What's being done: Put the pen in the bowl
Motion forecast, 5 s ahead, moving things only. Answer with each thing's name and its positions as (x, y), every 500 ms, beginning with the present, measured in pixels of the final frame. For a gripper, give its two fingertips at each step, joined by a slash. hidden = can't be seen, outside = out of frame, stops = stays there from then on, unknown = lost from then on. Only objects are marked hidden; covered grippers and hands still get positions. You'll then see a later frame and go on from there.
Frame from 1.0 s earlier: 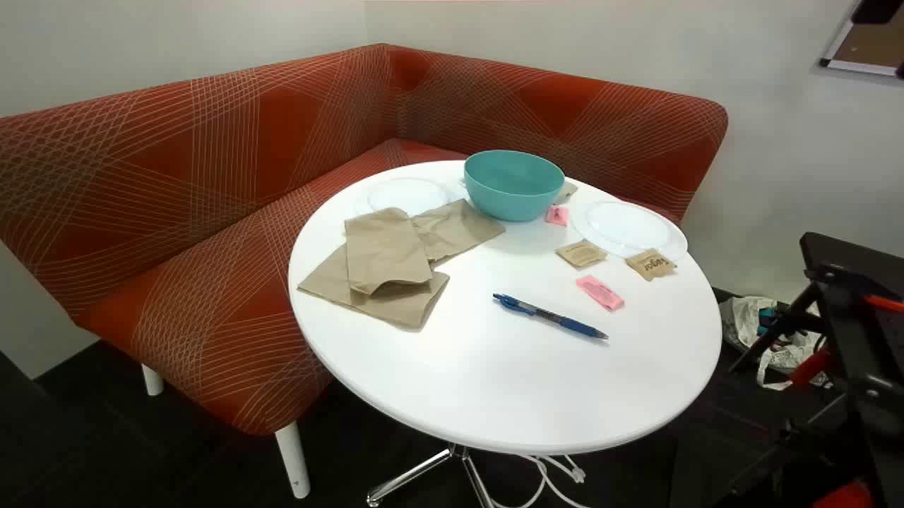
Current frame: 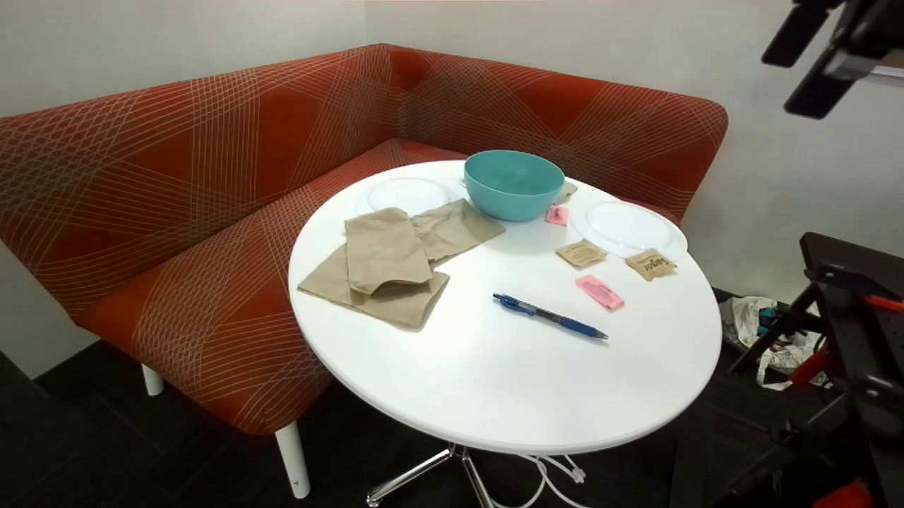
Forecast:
blue pen: (549, 316) (549, 316) (549, 316) (549, 316) (549, 316) (549, 316) (550, 317) (549, 301) (545, 247) (541, 162) (536, 135)
gripper: (771, 64)/(798, 110) (681, 173)/(680, 222) (617, 233)/(602, 276) (582, 255)/(563, 299) (552, 272)/(532, 320) (533, 276)/(510, 322) (517, 291)/(505, 317) (511, 296)/(507, 305) (504, 214)/(499, 220) (512, 123)/(505, 127) (513, 112)/(506, 115)

